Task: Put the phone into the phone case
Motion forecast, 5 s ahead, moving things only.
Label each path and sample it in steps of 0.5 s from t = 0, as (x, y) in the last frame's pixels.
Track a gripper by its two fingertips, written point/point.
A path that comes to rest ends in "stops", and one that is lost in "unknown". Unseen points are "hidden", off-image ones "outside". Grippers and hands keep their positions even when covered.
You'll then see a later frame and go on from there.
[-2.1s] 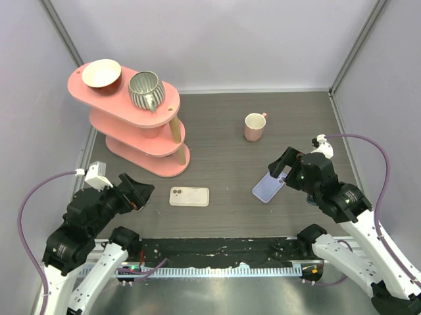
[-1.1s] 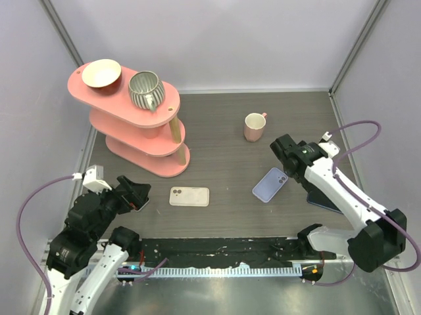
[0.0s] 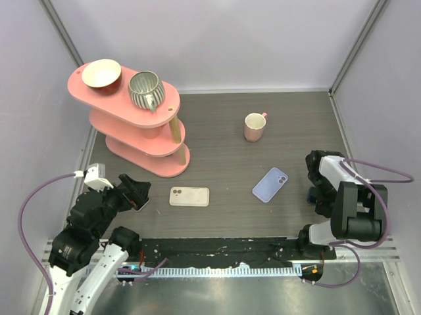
lavender phone case: (270, 185) (270, 185) (270, 185) (270, 185) (270, 185) (270, 185) (270, 185) (270, 185) (270, 185) (268, 185) (258, 187)
black phone with blue edges: (327, 199) (327, 199) (328, 199) (328, 198) (328, 194) (322, 186) (317, 179) (313, 176) (312, 175) (310, 173) (298, 169)
robot's left gripper: (129, 188)/(149, 182) (129, 188)/(149, 182) (129, 188)/(149, 183) (128, 188)/(148, 183) (136, 183)/(157, 181) (144, 176)/(166, 173) (184, 174)/(206, 180) (233, 169)/(249, 175) (250, 176)/(263, 182) (253, 183)/(261, 187) (243, 193)/(243, 193)
robot's right gripper: (334, 198)/(330, 218) (334, 190)/(328, 210) (335, 190)/(332, 209) (335, 190)/(333, 210) (332, 187)/(335, 205) (319, 176)/(330, 191) (312, 171)/(326, 184) (309, 169)/(323, 181) (307, 167)/(321, 179) (306, 167)/(321, 179) (290, 162)/(304, 173)

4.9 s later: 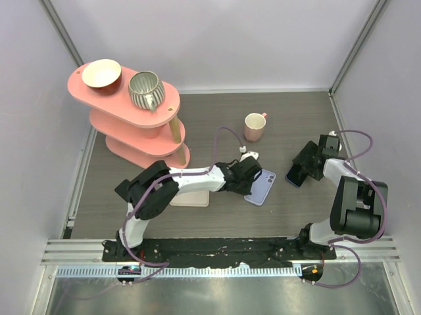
lavender phone case: (260, 187) (245, 188) stops
black phone with blue edges: (301, 169) (280, 170) (269, 174) (252, 179) (248, 182) (248, 184) (249, 185) (247, 183) (247, 186) stops
robot's left gripper: (247, 191)/(247, 191) (234, 196)/(236, 196) (226, 192)/(244, 191) (200, 186)/(220, 182) (188, 185)/(209, 181) (185, 187)/(206, 183) (182, 187)/(203, 183) (181, 187)/(202, 183) (180, 187)/(201, 182) (179, 188)/(201, 184) (203, 188)/(223, 191)
robot's right gripper: (295, 162)/(308, 173) (274, 165)/(289, 173) (261, 167)/(276, 174) (245, 174)/(260, 180) (240, 175)/(256, 181) (240, 178)/(256, 183) (242, 180)/(259, 186) (239, 176)/(256, 182) (240, 180)/(257, 186) (241, 181)/(261, 187) (250, 170)/(266, 176)

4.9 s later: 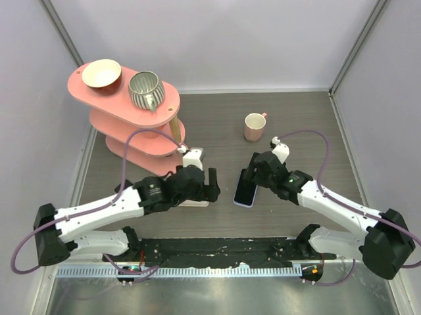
robot's left gripper: (198, 188)/(219, 190) (228, 189)/(241, 191) (236, 182)/(243, 182) (241, 185)/(246, 185) (241, 180)/(246, 180) (238, 183)/(244, 183) (240, 186)/(244, 185) stops
robot's right gripper: (247, 172)/(264, 178) (258, 178)/(271, 185) (258, 184)/(269, 190) (258, 186)/(268, 191) (258, 183)/(268, 189) (256, 185)/(267, 191) (253, 185)/(265, 191) (251, 183)/(266, 188) (246, 183)/(261, 188) (246, 180)/(260, 185) (245, 179)/(257, 185)

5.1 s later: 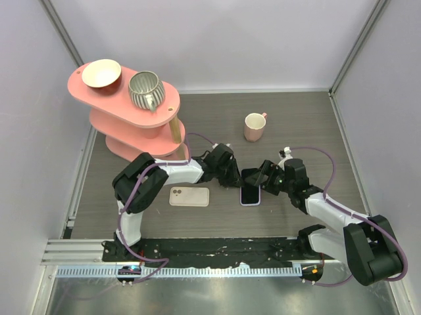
lavender phone case: (250, 188) (250, 187) (250, 186) (251, 185) (254, 177) (254, 171) (250, 172) (248, 172) (247, 175) (246, 177) (245, 180)
black phone with blue edges: (250, 186) (250, 186) (249, 186) (250, 184) (254, 177) (254, 171) (250, 172) (248, 172) (247, 175) (246, 177) (245, 180)
robot's left gripper: (241, 187)/(244, 186) (241, 186)/(244, 186) (241, 186)/(244, 185) (242, 187)/(245, 186) (248, 166)/(259, 165) (241, 165)/(255, 166) (237, 173)/(248, 175) (248, 173)/(250, 174) (248, 176)/(249, 177) (247, 179)/(248, 179) (246, 181)/(247, 181)
robot's right gripper: (245, 180)/(257, 185) (249, 182)/(257, 185) (250, 183)/(255, 185) (253, 184)/(256, 185) (256, 176)/(259, 176) (258, 169)/(260, 169) (255, 169)/(256, 169) (255, 171)/(254, 170) (255, 165)/(253, 162) (251, 154)/(251, 153) (251, 158)/(250, 156)

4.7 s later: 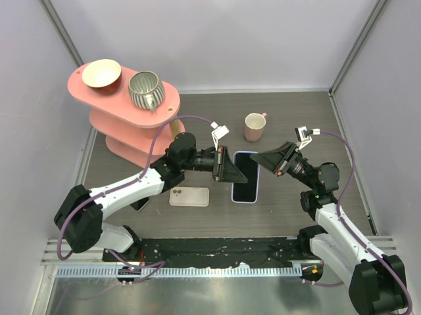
lavender phone case: (245, 177) (245, 183) (245, 188) (245, 191) (245, 192) (245, 193) (245, 190) (246, 191) (246, 191) (245, 188) (245, 183)
black phone with blue edges: (245, 177) (245, 183) (245, 188) (245, 191) (245, 192) (245, 193) (245, 190) (246, 191) (246, 191) (245, 188) (245, 183)
robot's left gripper: (247, 180)/(247, 180) (245, 183)/(246, 184) (244, 183)/(246, 184) (244, 180)/(245, 181) (242, 178)/(244, 179) (241, 175)/(245, 177) (245, 180)/(246, 180) (246, 186)/(247, 186) (246, 182)/(246, 182) (243, 180)/(246, 180) (216, 168)/(231, 173)
robot's right gripper: (251, 155)/(251, 154) (250, 162)/(250, 161) (251, 166)/(250, 165) (251, 170)/(250, 170) (251, 172)/(250, 171) (250, 171)/(249, 171) (248, 164)/(247, 164) (253, 177)/(248, 175) (252, 188)/(250, 186) (250, 188)/(250, 188) (250, 184)/(251, 184)

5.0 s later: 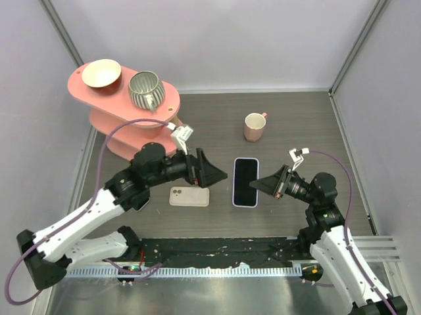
lavender phone case: (245, 182) (248, 180) (252, 177) (255, 177) stops
black phone with blue edges: (245, 182) (248, 180) (252, 177) (255, 176) stops
robot's left gripper: (212, 168)/(227, 174) (154, 187)/(168, 196) (151, 190)/(168, 197) (148, 187)/(167, 191) (134, 191)/(157, 183) (128, 192)/(147, 176) (124, 207)/(136, 186) (125, 207)/(138, 187) stops
robot's right gripper: (250, 183)/(251, 183) (251, 180)/(253, 181) (252, 173)/(254, 174) (260, 178)/(268, 180) (265, 162)/(281, 167) (260, 165)/(276, 171) (257, 169)/(273, 174) (257, 169)/(272, 173) stops

